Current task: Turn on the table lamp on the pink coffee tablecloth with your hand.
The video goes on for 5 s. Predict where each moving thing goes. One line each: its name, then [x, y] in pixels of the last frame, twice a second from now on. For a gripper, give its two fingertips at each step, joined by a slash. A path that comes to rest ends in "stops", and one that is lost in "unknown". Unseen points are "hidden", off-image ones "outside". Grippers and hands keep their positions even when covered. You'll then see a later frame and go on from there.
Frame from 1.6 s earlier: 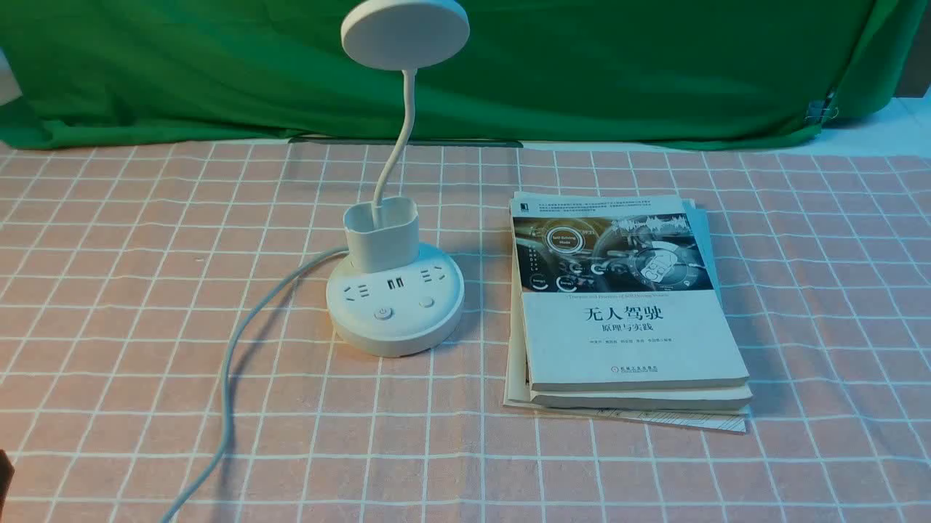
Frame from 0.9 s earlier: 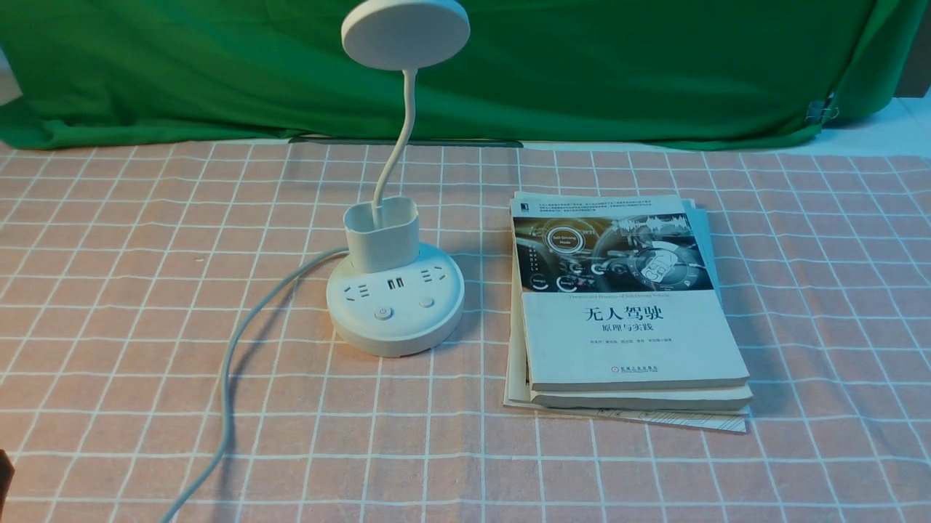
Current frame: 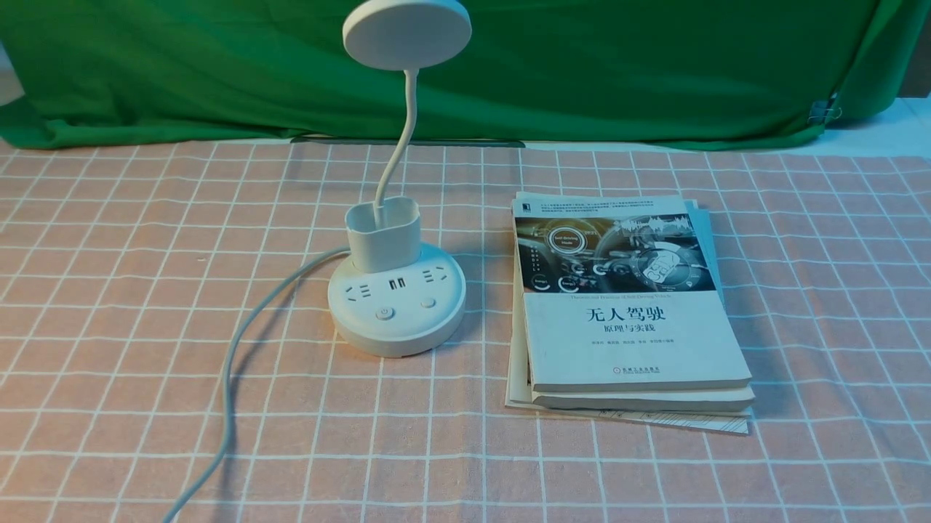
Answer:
robot's left gripper: outside outside outside [87, 397]/[91, 398] [361, 352]/[363, 353] [431, 284]/[433, 285] [436, 292]/[439, 293] [435, 310]/[437, 311] [424, 292]/[426, 293] [428, 300]/[430, 301] [424, 316]/[426, 317]

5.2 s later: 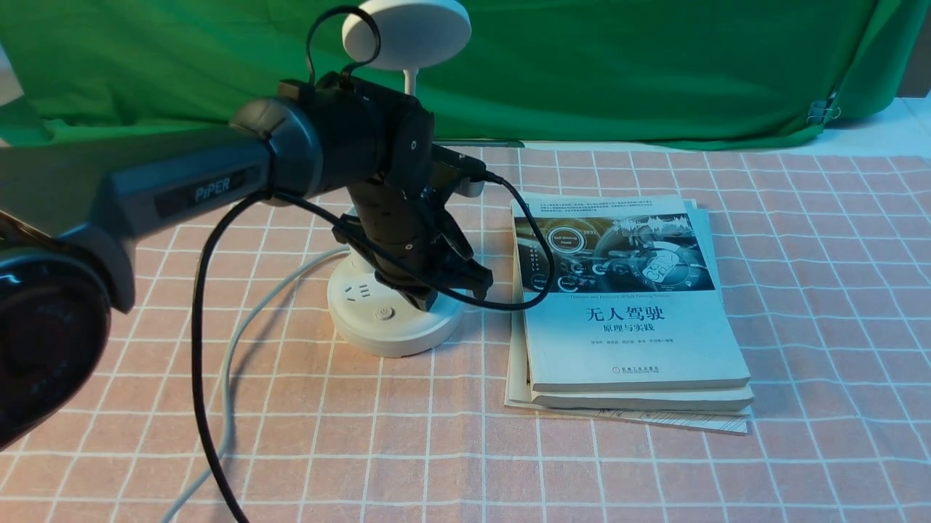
robot's left gripper: [424, 317]/[426, 318] [421, 324]/[423, 325] [421, 309]/[423, 309] [431, 292]/[433, 293] [438, 297]/[440, 298] [433, 281]/[435, 282] [433, 289]/[435, 289] [431, 296]/[433, 297] [425, 302]/[427, 302] [336, 333]/[338, 334] [183, 349]/[186, 350]

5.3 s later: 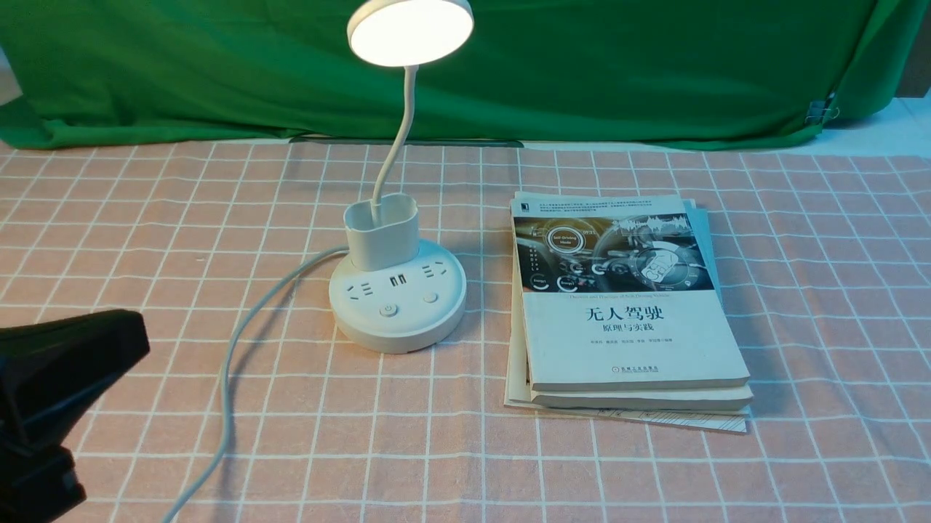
robot's left gripper: [131, 332]/[134, 334] outside outside outside stops

